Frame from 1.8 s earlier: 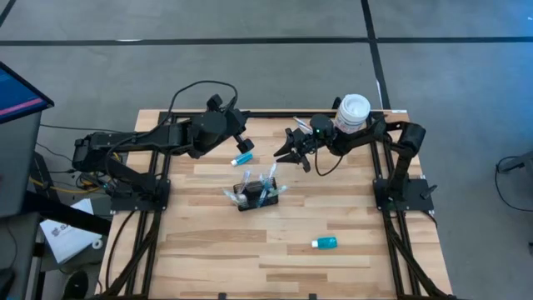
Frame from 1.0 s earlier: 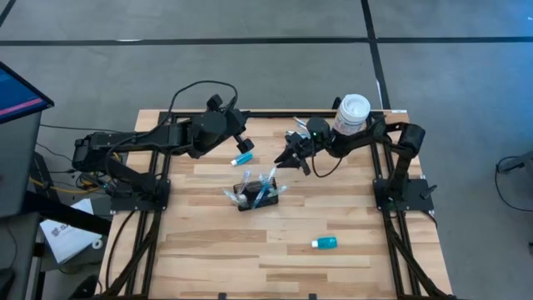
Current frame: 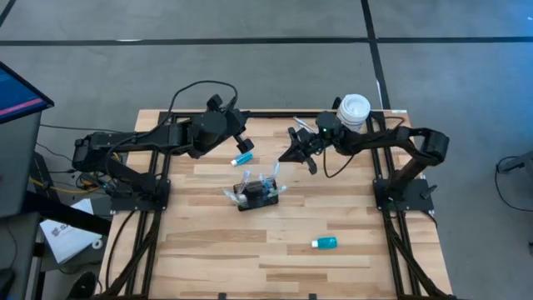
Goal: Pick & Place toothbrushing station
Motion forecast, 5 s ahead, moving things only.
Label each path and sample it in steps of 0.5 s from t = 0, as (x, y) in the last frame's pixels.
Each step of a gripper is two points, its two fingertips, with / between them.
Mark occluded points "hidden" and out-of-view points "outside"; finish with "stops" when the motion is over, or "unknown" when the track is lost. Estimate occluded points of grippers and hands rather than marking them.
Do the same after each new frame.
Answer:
robot's right gripper: (278, 160)/(278, 160) (276, 169)/(276, 169) (276, 171)/(276, 171) (278, 175)/(275, 170) (285, 167)/(281, 162) (296, 155)/(296, 150) (308, 148)/(309, 143) (315, 143)/(317, 138) (317, 139)/(319, 134) (323, 137)/(324, 131) (322, 141)/(322, 140)

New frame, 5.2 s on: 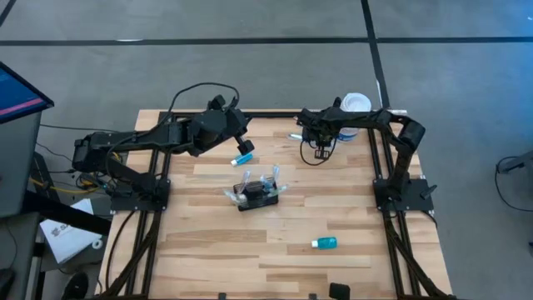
blue wrapped toothbrush: (311, 139) (310, 136) (310, 132) (310, 130) (306, 127) (301, 130) (296, 133) (294, 134) stops
robot's left gripper: (253, 114)/(253, 115) (253, 114)/(253, 115) (253, 114)/(253, 115) (256, 118)/(257, 119) (263, 128)/(263, 129) (267, 130)/(268, 130) (272, 134)/(274, 137) (281, 133)/(284, 143) (287, 134)/(291, 144) (290, 136)/(293, 143) (293, 140)/(293, 141)
robot's right gripper: (323, 141)/(323, 141) (323, 136)/(323, 136) (324, 126)/(324, 126) (324, 123)/(324, 123) (318, 120)/(318, 120) (311, 124)/(311, 124) (306, 126)/(306, 126) (305, 126)/(305, 126) (303, 128)/(303, 128) stops

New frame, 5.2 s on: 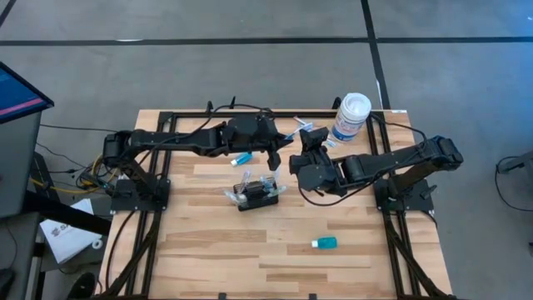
blue wrapped toothbrush: (291, 136) (286, 137) (274, 141) (252, 149) (240, 158) (241, 167) (238, 168) (235, 168) (236, 172) stops
robot's left gripper: (292, 140)/(293, 140) (287, 139)/(287, 140) (279, 139)/(279, 140) (259, 149)/(259, 149) (243, 156)/(243, 156) (249, 165)/(249, 166) (244, 168)/(244, 169) (242, 168)/(242, 168) (245, 172)/(245, 172) (244, 174)/(244, 174) (240, 173)/(240, 174)
robot's right gripper: (301, 130)/(301, 130) (305, 137)/(307, 132) (327, 146)/(330, 140) (333, 149)/(336, 143) stops

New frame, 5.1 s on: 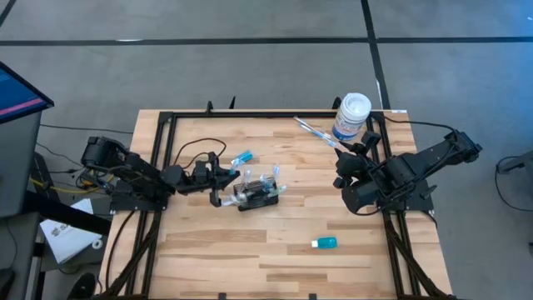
blue wrapped toothbrush: (232, 173) (233, 172) (233, 174) (232, 175) (234, 178) (236, 184) stops
robot's left gripper: (240, 173)/(240, 174) (240, 172)/(240, 175) (240, 171)/(240, 175) (240, 171)/(240, 174) (241, 173)/(241, 176) (241, 172)/(242, 179) (240, 171)/(241, 177) (231, 163)/(231, 169) (229, 148)/(232, 153) (230, 144)/(233, 148) (227, 151)/(230, 154)

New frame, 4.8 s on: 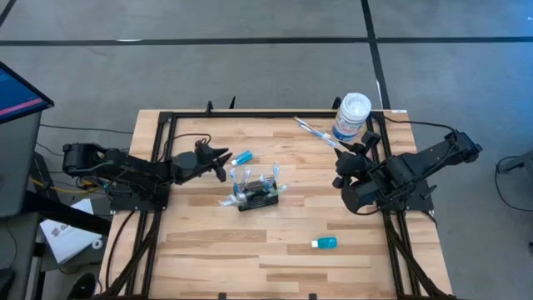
small blue mouthwash bottle: (242, 158) (242, 158) (242, 158) (242, 158) (242, 158) (246, 158) (250, 157) (251, 157) (243, 151) (238, 142) (237, 137)
robot's left gripper: (229, 149)/(232, 153) (226, 153)/(230, 158) (224, 160)/(229, 166) (225, 164)/(231, 171) (232, 162)/(238, 169) (236, 162)/(241, 168) (241, 163)/(243, 166) (241, 162)/(243, 166) (235, 155)/(237, 158) (230, 144)/(232, 148) (229, 141)/(232, 144)
robot's right gripper: (336, 148)/(339, 142) (336, 148)/(339, 142) (335, 148)/(339, 142) (334, 148)/(338, 142) (334, 149)/(338, 144) (334, 149)/(338, 144) (334, 150)/(337, 144) (334, 151)/(337, 145) (334, 151)/(337, 145) (332, 151)/(336, 145) (325, 154)/(328, 148)

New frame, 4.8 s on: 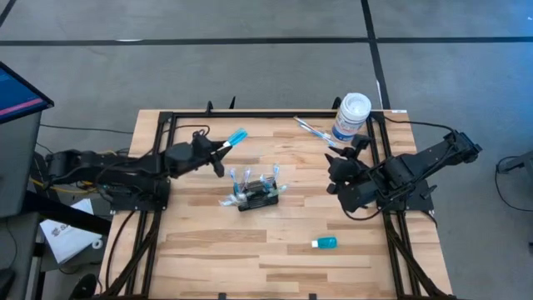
small blue mouthwash bottle: (236, 138) (239, 135) (246, 143) (253, 156) (254, 167) (254, 170) (255, 169) (256, 169) stops
robot's left gripper: (229, 142)/(231, 146) (231, 139)/(234, 143) (234, 148)/(237, 152) (240, 155)/(243, 159) (243, 167)/(246, 171) (244, 168)/(247, 172) stops
robot's right gripper: (326, 153)/(329, 147) (325, 155)/(328, 149) (324, 153)/(327, 147) (319, 156)/(321, 150) (306, 169)/(308, 163) (284, 179)/(284, 173) (270, 182)/(270, 175) (263, 179)/(264, 170) (260, 172)/(262, 161) (259, 165)/(260, 159) (259, 167)/(259, 162)

